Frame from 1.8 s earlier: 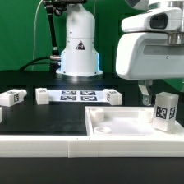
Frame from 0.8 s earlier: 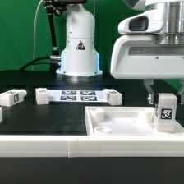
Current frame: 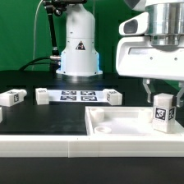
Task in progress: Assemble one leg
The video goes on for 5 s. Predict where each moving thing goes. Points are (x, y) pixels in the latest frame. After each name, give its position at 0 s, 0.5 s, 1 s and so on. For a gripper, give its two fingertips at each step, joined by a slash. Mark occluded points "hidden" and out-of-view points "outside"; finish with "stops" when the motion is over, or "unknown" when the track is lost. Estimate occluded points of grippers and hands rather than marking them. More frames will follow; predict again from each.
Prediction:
gripper: (158, 102)/(173, 105) (149, 102)/outside (151, 105)/(182, 103) (154, 105)/(180, 102) (161, 104)/(173, 103) (158, 104)/(174, 104) (157, 103)/(173, 105) (150, 103)/(178, 106) (143, 105)/(180, 105) (149, 105)/(180, 104) (155, 105)/(172, 104)

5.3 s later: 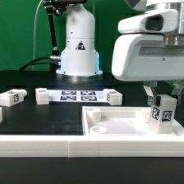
white table leg with tags: (163, 114) (165, 114) (165, 114) (165, 114) (165, 114) (165, 114) (164, 114) (162, 114) (160, 114) (152, 114) (152, 114)
white square tabletop: (125, 123) (128, 123) (128, 123) (128, 123) (128, 123) (128, 123) (127, 123) (126, 123) (126, 122) (121, 121) (121, 122)
gripper: (158, 105)/(171, 104) (158, 104)/(175, 104) (158, 104)/(173, 106) (150, 103)/(182, 107) (148, 104)/outside (149, 106)/(181, 104) (155, 106)/(174, 105) (157, 105)/(172, 105) (154, 105)/(171, 106) (145, 104)/(161, 107) (137, 103)/(171, 108)

